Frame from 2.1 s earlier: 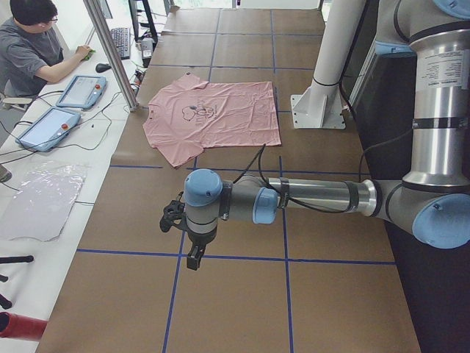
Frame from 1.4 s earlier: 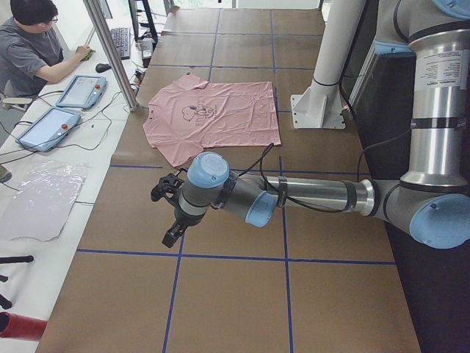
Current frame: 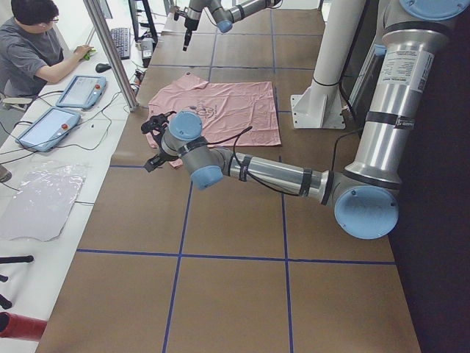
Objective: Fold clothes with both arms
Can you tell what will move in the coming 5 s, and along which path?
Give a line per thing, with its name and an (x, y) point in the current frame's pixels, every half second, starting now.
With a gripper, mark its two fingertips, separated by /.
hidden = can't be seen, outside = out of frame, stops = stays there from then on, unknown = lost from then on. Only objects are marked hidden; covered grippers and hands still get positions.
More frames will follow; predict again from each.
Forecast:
robot's right gripper: (185, 53)/(186, 47) (184, 69)/(186, 65) (186, 75)/(188, 70) (188, 76)/(189, 71) (188, 76)/(189, 72) (188, 76)/(189, 73) (188, 76)/(189, 75) (186, 74)/(186, 74) (183, 78)/(184, 78) (185, 88)/(185, 87) (181, 89)/(184, 81)

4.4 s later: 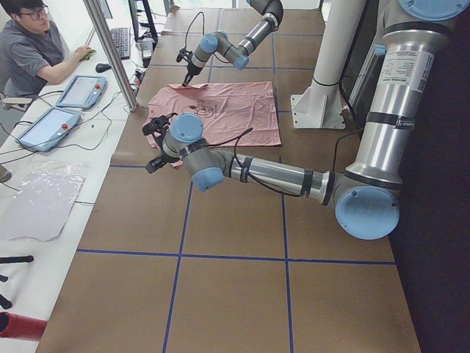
robot's left gripper: (154, 169)/(173, 156) (155, 169)/(174, 156) (165, 167)/(178, 152) (169, 165)/(175, 152) (171, 168)/(174, 157) (172, 170)/(175, 160) (174, 168)/(176, 161) (175, 157)/(175, 157) (180, 132)/(180, 132) (183, 122)/(183, 122) (185, 120)/(187, 114)
robot's right gripper: (184, 87)/(185, 86) (183, 90)/(185, 85) (178, 75)/(180, 66) (182, 51)/(181, 44) (185, 45)/(184, 39) (185, 45)/(184, 39) (185, 45)/(184, 39) (185, 45)/(184, 39) (185, 45)/(184, 39) (185, 45)/(184, 40) (186, 49)/(186, 43)

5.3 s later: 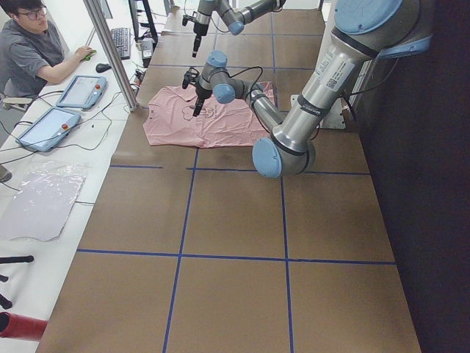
robot's left gripper: (196, 116)/(200, 104) (228, 118)/(231, 103) (258, 128)/(258, 114) (271, 144)/(270, 131) (279, 145)/(278, 137) (280, 145)/(279, 138) (279, 143)/(279, 142) (279, 142)/(279, 142) (278, 140)/(278, 139) stops
robot's right gripper: (196, 59)/(197, 53) (235, 72)/(237, 66) (259, 77)/(260, 71) (262, 78)/(263, 73) (262, 78)/(263, 73) (262, 78)/(263, 73) (262, 78)/(263, 73) (262, 78)/(264, 73) (265, 81)/(267, 76) (266, 84)/(267, 79) (267, 85)/(268, 81)

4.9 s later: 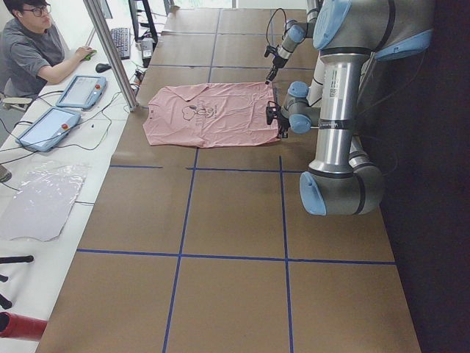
pink printed T-shirt: (211, 115) (211, 115) (212, 115) (216, 113) (220, 110) (224, 108) (222, 112) (218, 113) (214, 114) (210, 115) (209, 115)
robot's left gripper: (278, 138)/(278, 138) (278, 138)/(278, 138) (278, 137)/(278, 137) (279, 134)/(279, 134) (286, 111)/(286, 110) (283, 83)/(283, 83) (261, 94)/(261, 94) (234, 107)/(234, 107) (209, 118)/(209, 118) (180, 140)/(181, 138) (173, 145)/(179, 134)
robot's right gripper: (267, 85)/(268, 80) (267, 85)/(268, 81) (267, 84)/(267, 83) (267, 82)/(267, 82) (272, 66)/(272, 65) (277, 44)/(277, 44) (256, 50)/(256, 50) (229, 58)/(229, 58) (208, 68)/(208, 68) (186, 78)/(187, 77) (182, 78)/(186, 69)

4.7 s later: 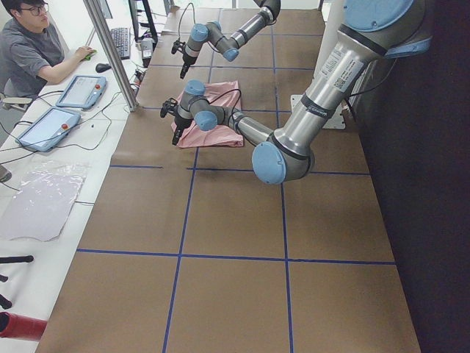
pink printed T-shirt: (209, 115) (209, 115) (209, 115) (209, 115) (209, 115) (209, 115) (208, 116) (206, 117) (203, 119) (198, 124) (189, 131)
robot's left gripper: (175, 144)/(177, 139) (176, 143)/(183, 131) (211, 143)/(216, 129) (236, 143)/(238, 131) (238, 147)/(239, 136) (239, 146)/(239, 138) (239, 146)/(240, 139) (241, 142)/(241, 142) (235, 145)/(235, 145) (196, 154)/(196, 154) (155, 166)/(155, 166)
robot's right gripper: (183, 79)/(185, 74) (185, 77)/(188, 67) (190, 73)/(192, 64) stops

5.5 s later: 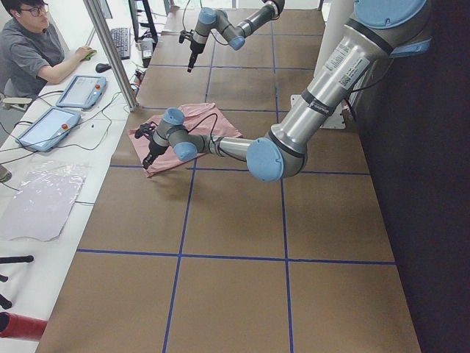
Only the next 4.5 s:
pink printed T-shirt: (181, 138) (181, 138) (181, 138) (181, 138) (181, 138) (181, 138) (187, 133) (196, 127) (213, 119) (225, 113)
robot's left gripper: (146, 167)/(151, 163) (146, 158)/(157, 146) (148, 156)/(159, 144) (148, 156)/(159, 145) (149, 157)/(159, 146) (149, 158)/(159, 146) (149, 157)/(159, 146) (149, 154)/(159, 142) (157, 145)/(167, 133) (193, 131)/(199, 116)
robot's right gripper: (189, 73)/(192, 65) (194, 90)/(198, 85) (199, 103)/(202, 98) (202, 107)/(205, 102) (204, 107)/(206, 102) (205, 106)/(206, 104) (207, 103)/(207, 103) (222, 92)/(222, 92) (247, 87)/(247, 87) (259, 88)/(259, 88)

